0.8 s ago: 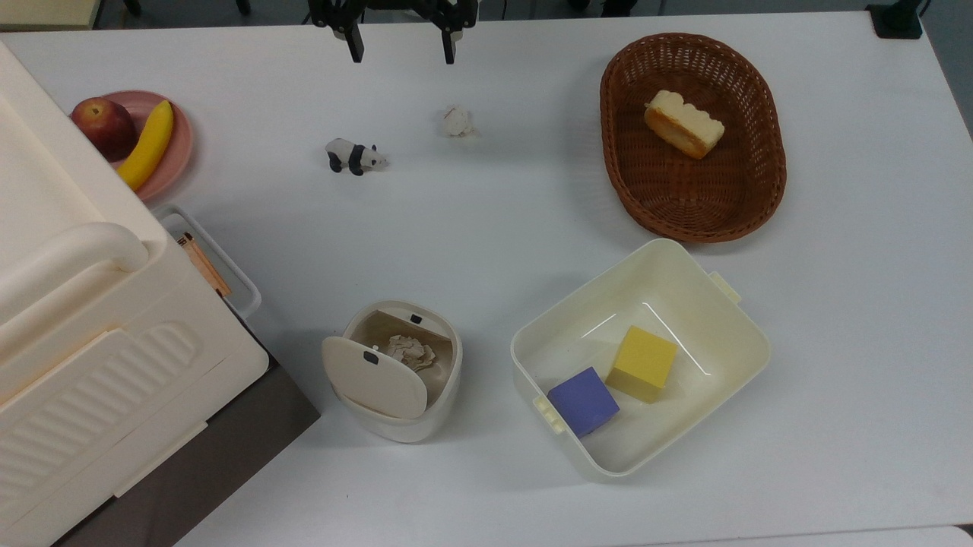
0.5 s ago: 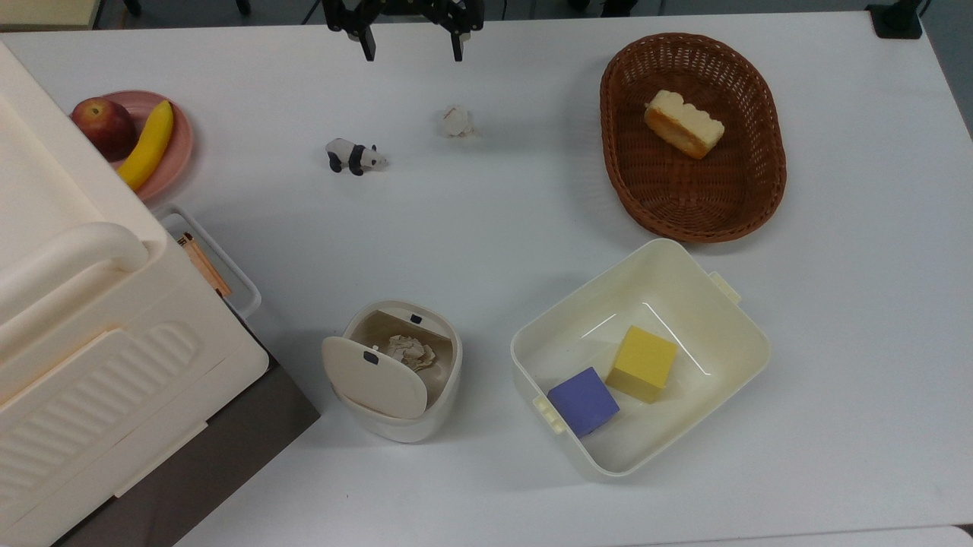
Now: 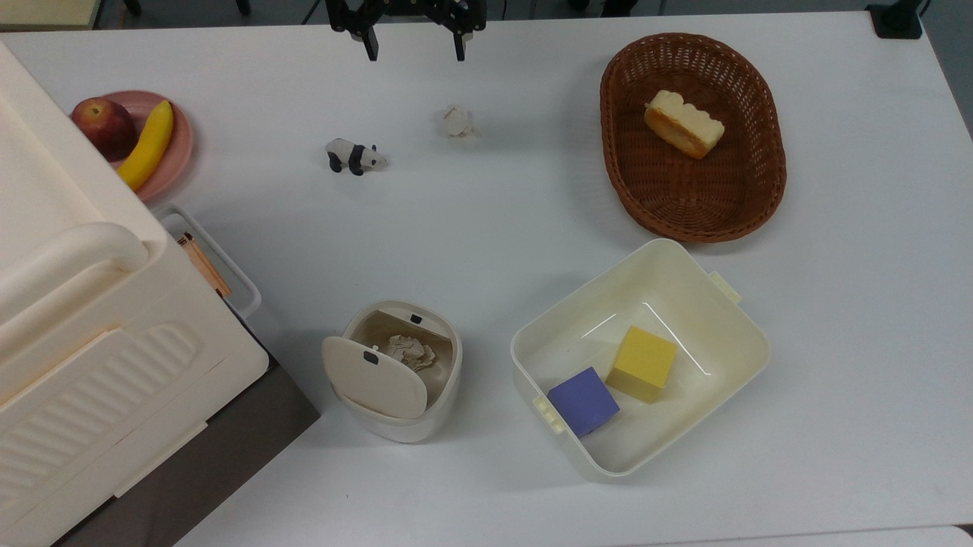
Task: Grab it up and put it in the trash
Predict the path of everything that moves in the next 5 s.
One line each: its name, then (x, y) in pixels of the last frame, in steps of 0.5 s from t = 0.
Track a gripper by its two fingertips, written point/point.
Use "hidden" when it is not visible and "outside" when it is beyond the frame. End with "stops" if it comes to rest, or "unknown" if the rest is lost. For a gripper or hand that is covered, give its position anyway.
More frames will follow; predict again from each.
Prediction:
crumpled white paper ball: (458, 123) (458, 123) (458, 123) (458, 123) (458, 123) (458, 123) (459, 131) (463, 156) (437, 197) (388, 289) (373, 321)
gripper: (378, 55)/(458, 55) (387, 63)/(460, 69) (392, 78)/(456, 90) (424, 107)/(484, 119) (433, 114)/(492, 124) (432, 117)/(489, 128) (447, 126)/(471, 130) (460, 160)/(470, 162) (433, 215)/(445, 217) (383, 310)/(397, 312) (364, 341)/(377, 344)

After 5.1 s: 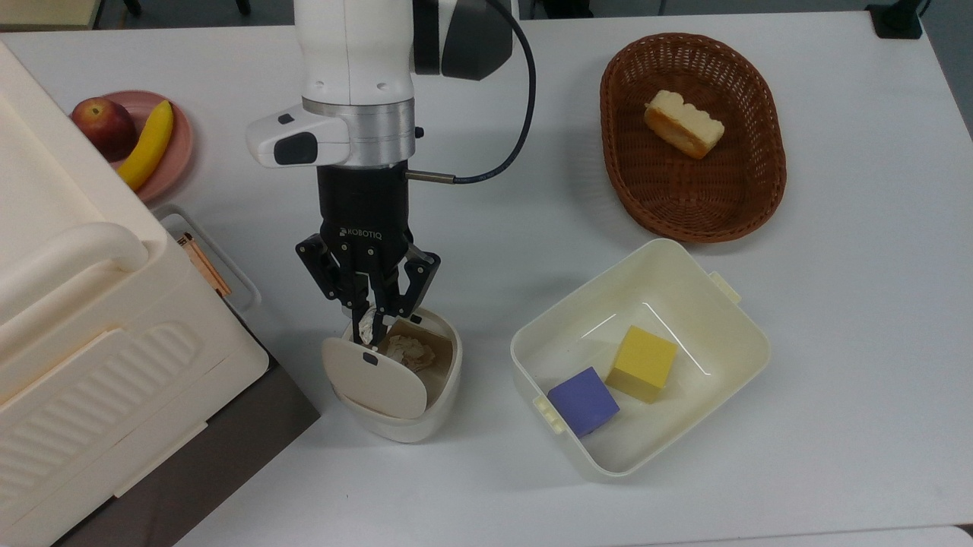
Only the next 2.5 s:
crumpled white paper ball: (371, 325) (406, 352) stops
gripper: (364, 341)/(378, 344) (334, 328)/(404, 342) (330, 318)/(415, 335) (363, 161)/(446, 172) (352, 24)/(436, 21) (358, 23)/(440, 25)

